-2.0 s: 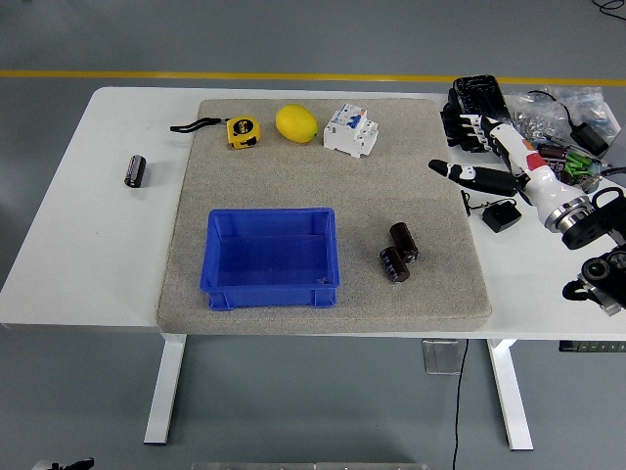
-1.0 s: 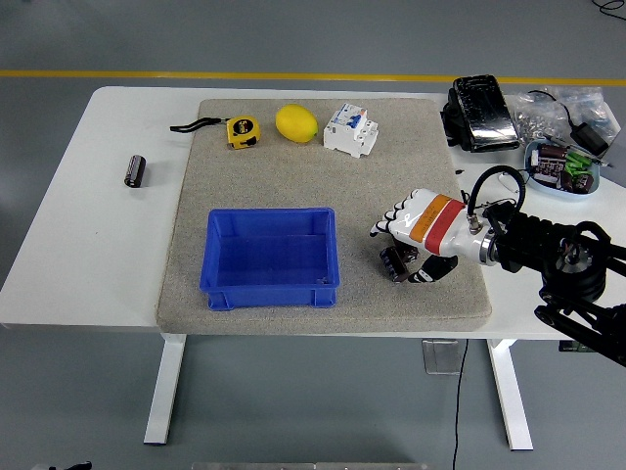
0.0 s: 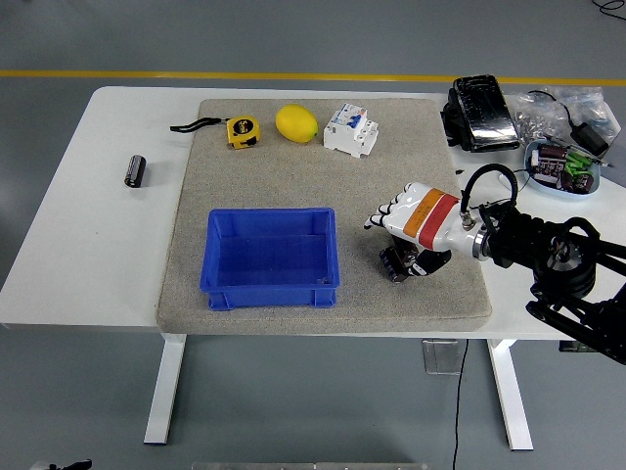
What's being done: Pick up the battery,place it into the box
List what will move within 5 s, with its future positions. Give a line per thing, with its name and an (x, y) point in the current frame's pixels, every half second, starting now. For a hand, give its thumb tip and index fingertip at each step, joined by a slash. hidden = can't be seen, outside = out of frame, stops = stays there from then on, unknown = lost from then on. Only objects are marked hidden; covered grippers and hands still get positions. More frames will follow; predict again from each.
right robot hand: (406, 271)/(365, 227) (408, 269)/(373, 231) (407, 271)/(373, 234) (401, 275)/(369, 238) (398, 284)/(362, 242) (400, 284)/(364, 241) (404, 279)/(370, 238) (397, 284)/(367, 244) (397, 279)/(374, 244) (393, 277)/(374, 244) (391, 275)/(372, 242)

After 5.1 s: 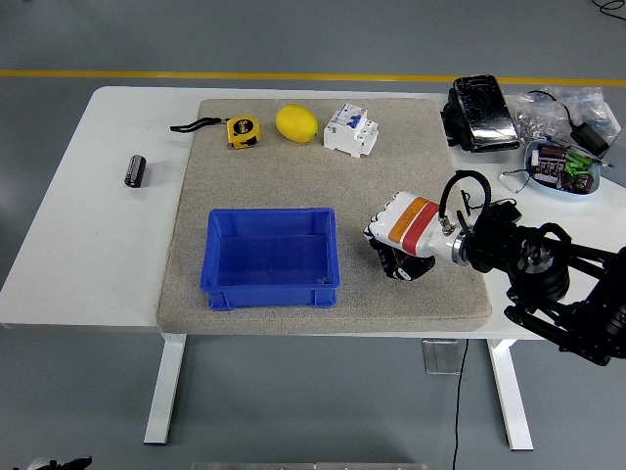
black cylindrical battery: (387, 256) (376, 242) (324, 225) (291, 244) (293, 256) (308, 244) (306, 246) (298, 252) (289, 258) (292, 256) (301, 249)
right robot hand: (390, 275)/(372, 242) (378, 260)/(360, 227) (329, 244)/(307, 208) (300, 260)/(269, 223) (318, 259)/(269, 207) (373, 233)/(341, 175) (405, 252)/(377, 197) (405, 264)/(379, 210) (405, 268)/(383, 217) (406, 269)/(389, 221) (407, 271)/(394, 225)

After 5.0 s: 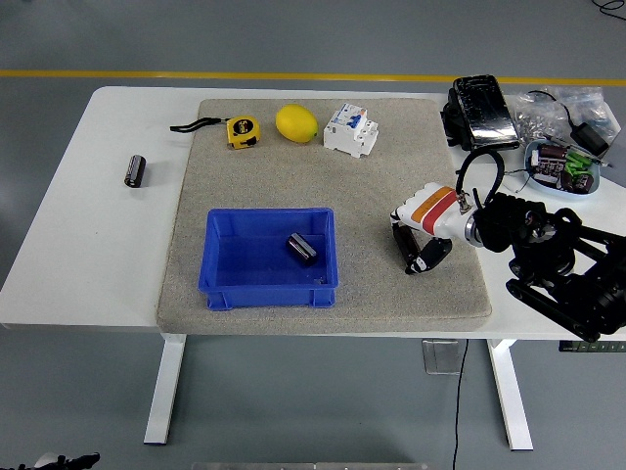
black cylindrical battery: (301, 249) (297, 252) (290, 258) (290, 257) (300, 249) (304, 247) (295, 253) stops
black cylindrical battery: (407, 244) (408, 242) (388, 230) (336, 222) (286, 246) (266, 266) (258, 262) (254, 264) (252, 268) (255, 263) (252, 267)
right robot hand: (407, 271)/(394, 225) (408, 270)/(396, 223) (389, 258)/(375, 210) (339, 251)/(320, 203) (301, 260)/(266, 207) (294, 248)/(253, 182) (284, 218)/(268, 139) (357, 150)/(354, 91) (505, 122)/(487, 104) (550, 143)/(526, 140) (532, 148)/(512, 145)

